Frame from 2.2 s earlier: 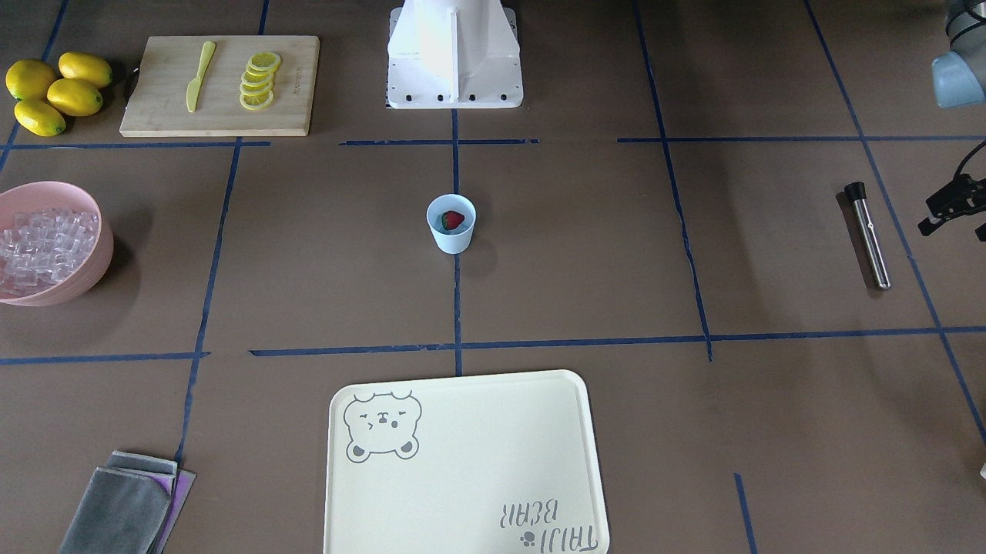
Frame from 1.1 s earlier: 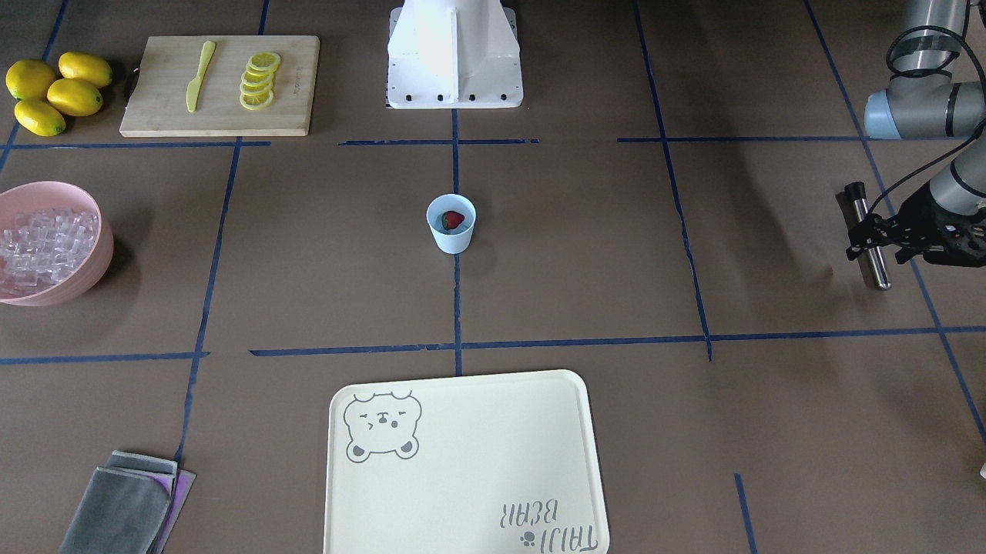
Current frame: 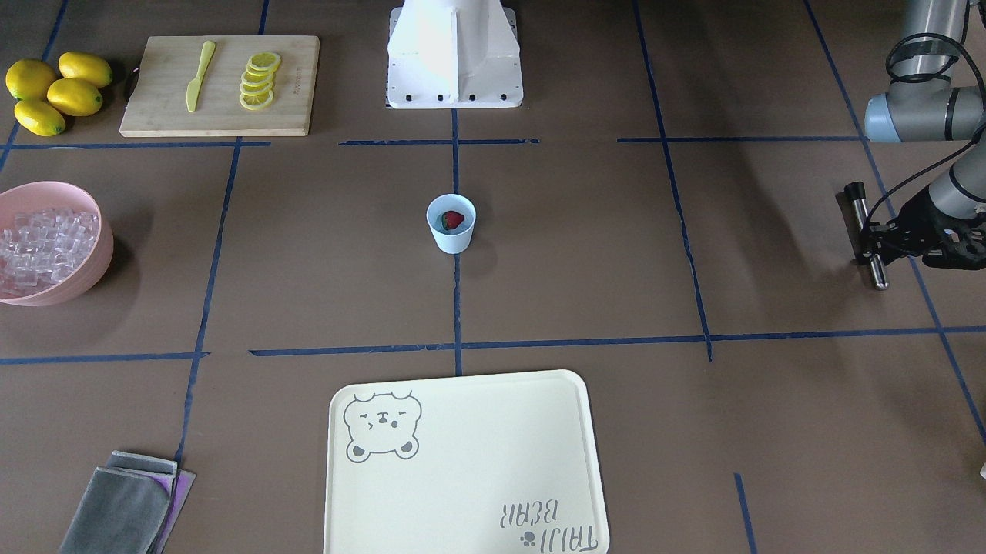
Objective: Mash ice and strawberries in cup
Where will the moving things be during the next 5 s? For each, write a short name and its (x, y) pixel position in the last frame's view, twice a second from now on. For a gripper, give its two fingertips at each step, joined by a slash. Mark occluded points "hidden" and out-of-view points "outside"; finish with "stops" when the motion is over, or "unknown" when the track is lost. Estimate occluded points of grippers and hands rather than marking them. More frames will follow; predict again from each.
steel muddler with black tip: (867, 235) (866, 248) (831, 256) (725, 252) (628, 234) (545, 194) (462, 154) (445, 158) (444, 168) (444, 178) (444, 178)
robot's left gripper: (882, 262)/(858, 261) (874, 268)/(858, 266) (859, 293)/(841, 283) (753, 294)/(736, 278) (600, 232)/(590, 214) (474, 154)/(467, 139) (444, 135)/(440, 121) (437, 145)/(432, 130) (439, 158)/(433, 144) (436, 166)/(431, 151) (425, 159)/(419, 144)

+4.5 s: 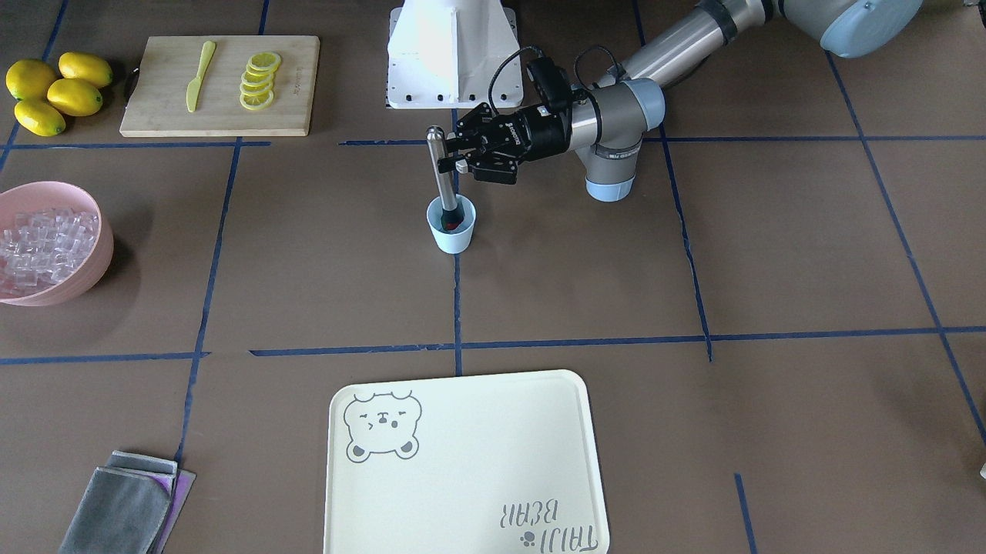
steel muddler with black tip: (444, 178) (444, 178) (444, 178) (444, 178) (552, 233) (707, 240) (871, 236) (888, 232) (883, 229) (878, 225) (874, 227)
robot's left gripper: (437, 165)/(431, 151) (426, 160)/(420, 145) (404, 150)/(395, 133) (422, 173)/(410, 158) (527, 248)/(512, 232) (705, 287)/(685, 275) (878, 277)/(854, 272) (952, 247)/(931, 247) (949, 255)/(931, 256) (896, 252)/(880, 252) (897, 250)/(864, 250)

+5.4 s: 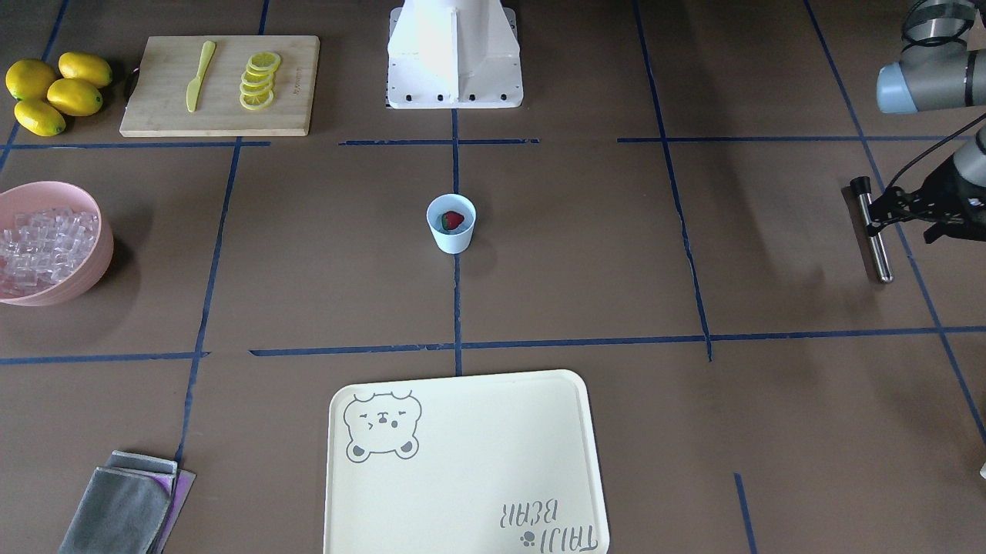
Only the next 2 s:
robot's left gripper: (927, 239)/(873, 232) outside outside outside outside

